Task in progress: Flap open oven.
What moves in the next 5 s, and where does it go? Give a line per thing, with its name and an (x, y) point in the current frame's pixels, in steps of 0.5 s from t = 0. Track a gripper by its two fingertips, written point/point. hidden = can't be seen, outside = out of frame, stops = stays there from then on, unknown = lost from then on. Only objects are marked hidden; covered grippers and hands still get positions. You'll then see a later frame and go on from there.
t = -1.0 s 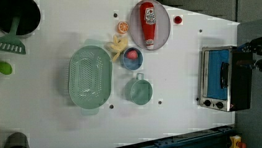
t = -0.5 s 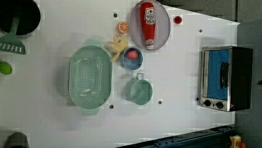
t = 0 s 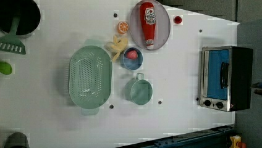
blue oven door with black handle: (218, 75) (218, 75) (218, 75) (218, 75) (218, 75) (218, 75) (217, 75) (214, 74) (206, 74) (198, 74) (196, 74)
robot gripper: (251, 85)/(251, 87) (248, 85)/(248, 87) (241, 81)/(241, 82) (235, 76)/(235, 78) (226, 78)/(226, 80) (224, 78)/(224, 80) (221, 77)/(221, 79) (215, 76)/(215, 77) (199, 73)/(199, 75) (184, 74)/(184, 76) (184, 66)/(184, 68)

